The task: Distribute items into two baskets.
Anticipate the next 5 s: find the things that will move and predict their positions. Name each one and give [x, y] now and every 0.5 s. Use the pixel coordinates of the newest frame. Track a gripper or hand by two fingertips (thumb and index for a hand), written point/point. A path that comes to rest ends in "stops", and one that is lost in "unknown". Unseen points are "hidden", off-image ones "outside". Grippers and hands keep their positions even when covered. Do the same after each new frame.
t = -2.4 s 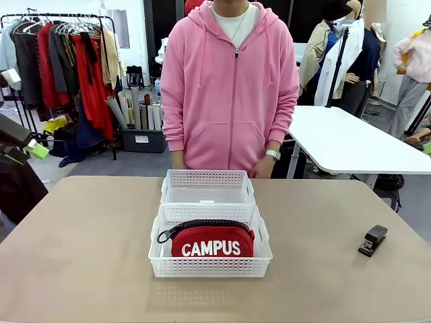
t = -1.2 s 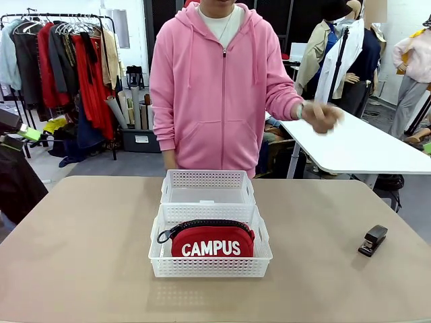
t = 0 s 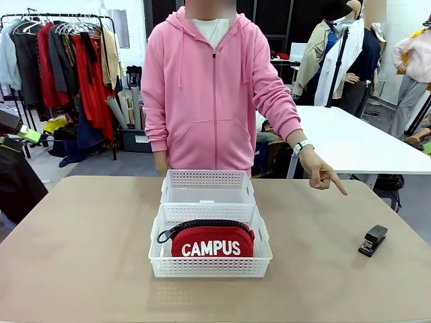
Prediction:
hand on the left: [166, 174]/[164, 184] [166, 174]/[164, 185] [165, 175]/[163, 186] [169, 176]/[166, 187] [177, 177]/[174, 188] stops
hand on the right: [317, 185]/[346, 194] [317, 187]/[347, 197] [318, 189]/[348, 199] [321, 190]/[351, 200] [324, 192]/[353, 202] [325, 194]/[355, 204] [327, 193]/[356, 203] [327, 193]/[357, 203] [327, 194]/[356, 203] [327, 195]/[356, 205] [307, 184]/[323, 192]
robot's right gripper: outside/[425, 150] outside/[425, 150] [430, 162]/[422, 151] [406, 177]/[384, 167] [417, 197]/[380, 188] [416, 210]/[378, 195] [411, 221]/[376, 203] [402, 231]/[369, 212] [395, 240]/[362, 221] [391, 244]/[359, 225] [390, 250]/[358, 231]

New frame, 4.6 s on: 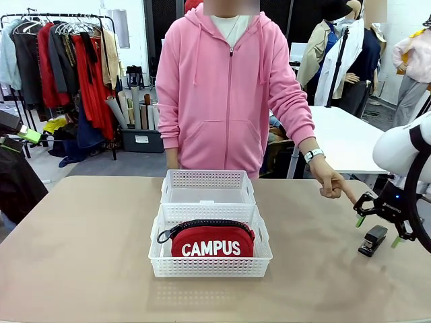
black stapler: [372, 240] [372, 240] [372, 240] [372, 240] [372, 240] [372, 240] [375, 242] [378, 238] [370, 229] [348, 213] [355, 189]
hand on the right: [327, 195]/[356, 205] [302, 181]/[315, 189] [265, 162]/[261, 171] [261, 180]/[265, 190] [259, 180]/[263, 190] stops
robot's right gripper: [391, 246]/[359, 227] [390, 250]/[358, 231] [391, 251]/[358, 232] [391, 251]/[358, 232] [391, 252]/[358, 233] [386, 253]/[361, 239] [378, 250]/[367, 244] [374, 249]/[371, 247] [367, 239]/[365, 238] [348, 225]/[345, 225] [346, 201]/[345, 202]

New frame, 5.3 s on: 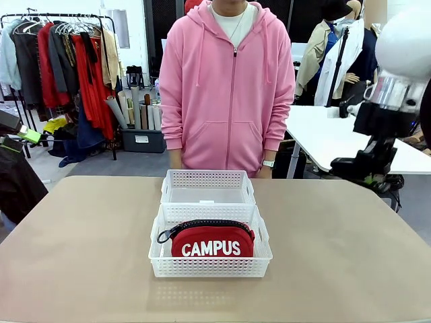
black stapler: [360, 174] [364, 166] [366, 164] [366, 163] [366, 163] [366, 163] [365, 163] [338, 168] [290, 168] [250, 167] [227, 168]
hand on the left: [182, 178]/[178, 189] [180, 178]/[177, 189] [179, 177]/[175, 188] [175, 175]/[172, 186] [169, 173]/[166, 184] [165, 172]/[163, 183] [163, 173]/[161, 184] [164, 174]/[162, 185] [165, 174]/[163, 185] stops
hand on the right: [257, 180]/[261, 190] [254, 180]/[259, 190] [249, 177]/[253, 188] [227, 151]/[228, 163] [209, 143]/[218, 161] [204, 146]/[218, 170] [202, 146]/[215, 171] [201, 145]/[213, 171] [202, 142]/[214, 169] stops
robot's right gripper: [364, 188]/[363, 188] [373, 174]/[372, 174] [372, 177]/[370, 178] [372, 176]/[371, 177] [372, 177]/[371, 177] [372, 177]/[371, 178] [372, 177]/[371, 178] [348, 181]/[347, 182] [293, 181]/[293, 182] [253, 177]/[252, 178] [229, 179]/[228, 180]

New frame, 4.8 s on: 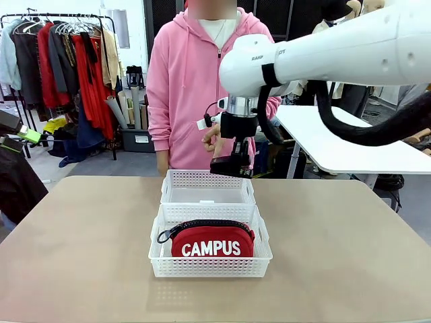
black stapler: [230, 168] [223, 170] [217, 172] [216, 174] [214, 179] [211, 184] [210, 189] [210, 190] [211, 194] [211, 198] [211, 198]
hand on the right: [203, 141]/[214, 166] [202, 140]/[213, 165] [201, 140]/[211, 165] [202, 140]/[211, 166] [209, 147]/[217, 171] [238, 167]/[244, 182] [254, 179]/[258, 189] [250, 180]/[255, 190] stops
robot's right gripper: [236, 178]/[236, 179] [224, 181]/[224, 182] [224, 183]/[223, 184] [224, 184]/[223, 184] [221, 190]/[220, 191] [216, 197]/[216, 198] [216, 199]/[216, 200] [216, 200]/[216, 201] [217, 202]/[216, 203] [217, 196]/[217, 202] [219, 179]/[219, 188]

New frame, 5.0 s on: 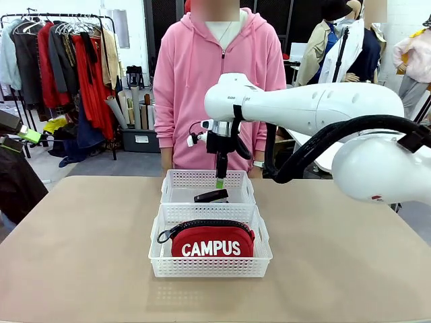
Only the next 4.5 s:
robot's right gripper: [219, 179]/[219, 188] [223, 176]/[222, 186] [224, 178]/[222, 187] [224, 178]/[222, 187] [228, 175]/[226, 184] [269, 152]/[263, 157] [322, 154]/[313, 154] [359, 162]/[350, 151] [363, 176]/[357, 159] [361, 176]/[356, 159]

